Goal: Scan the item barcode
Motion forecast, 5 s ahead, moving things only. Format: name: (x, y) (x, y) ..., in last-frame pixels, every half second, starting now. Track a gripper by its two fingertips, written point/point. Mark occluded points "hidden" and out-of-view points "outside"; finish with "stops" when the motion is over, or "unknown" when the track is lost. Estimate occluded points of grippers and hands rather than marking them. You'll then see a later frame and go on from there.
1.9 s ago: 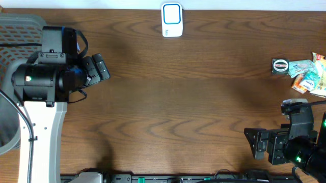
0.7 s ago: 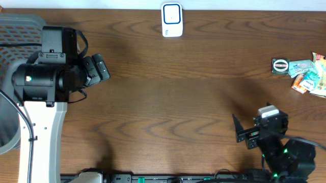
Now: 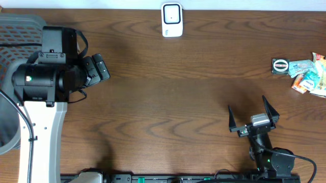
robot's right gripper: (230, 105)/(260, 96) (233, 103)/(263, 98) (237, 104)/(266, 103) stops

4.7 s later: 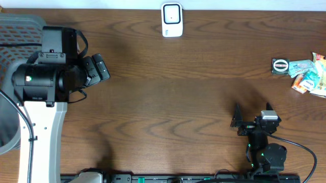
robot's left gripper: (72, 81)/(102, 69) (72, 82)/(102, 70) (73, 95)/(102, 84) (98, 87)/(124, 89) (96, 103)/(123, 109) (98, 114)/(124, 118) (97, 103)/(122, 107) (91, 99)/(117, 101) (95, 103)/(119, 104) (91, 104)/(117, 104) (87, 104)/(114, 104)

